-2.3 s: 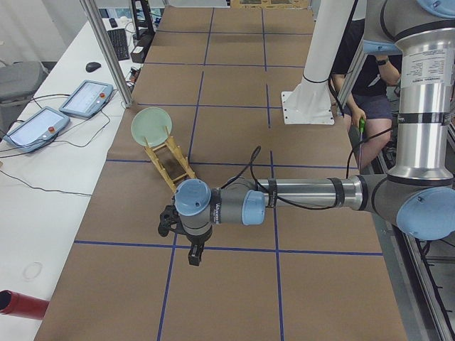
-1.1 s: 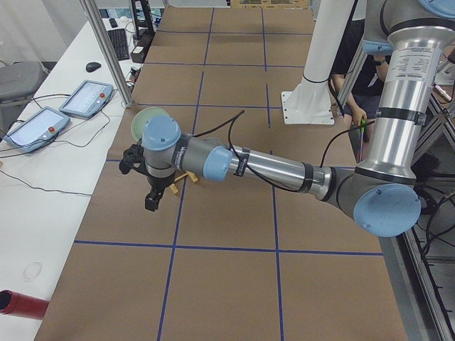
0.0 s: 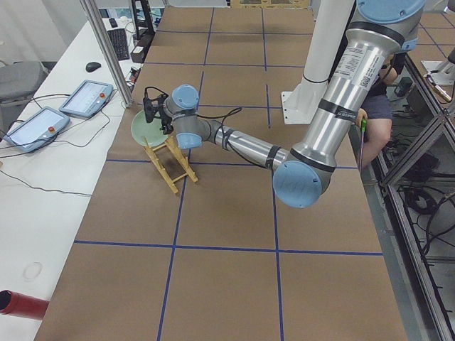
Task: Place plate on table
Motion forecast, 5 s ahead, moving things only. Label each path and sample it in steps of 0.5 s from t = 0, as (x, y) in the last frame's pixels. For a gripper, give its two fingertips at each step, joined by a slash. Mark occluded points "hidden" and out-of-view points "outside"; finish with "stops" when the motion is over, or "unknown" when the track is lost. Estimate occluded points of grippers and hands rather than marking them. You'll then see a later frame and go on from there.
pale green plate: (151, 127) (151, 127) (151, 127) (148, 126) (144, 125) (138, 121) (144, 100) (158, 91) (186, 103) (208, 114) (223, 121)
black robot gripper: (165, 134)/(167, 129) (162, 129)/(164, 125) (159, 125)/(160, 121) (155, 122)/(157, 119) (152, 121)/(154, 118) (147, 116)/(148, 113) (151, 89)/(152, 86) (164, 77)/(166, 75) (192, 91)/(194, 88) (214, 102)/(216, 100) (229, 111)/(231, 109)

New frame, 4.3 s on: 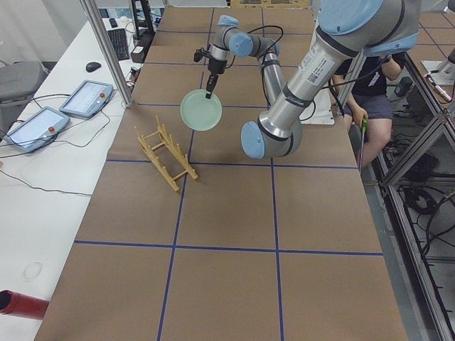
pale green plate: (201, 110) (216, 118) (230, 125) (230, 129) (231, 133) (232, 136) stops
black robot gripper: (208, 98)/(209, 96) (223, 107)/(224, 105) (235, 115)/(237, 112) (216, 109)/(222, 103) (196, 102)/(207, 95) (177, 98)/(192, 88) (178, 146)/(189, 137) (178, 194)/(186, 186) (178, 242)/(183, 234) (188, 253)/(192, 245) (196, 263)/(199, 256)

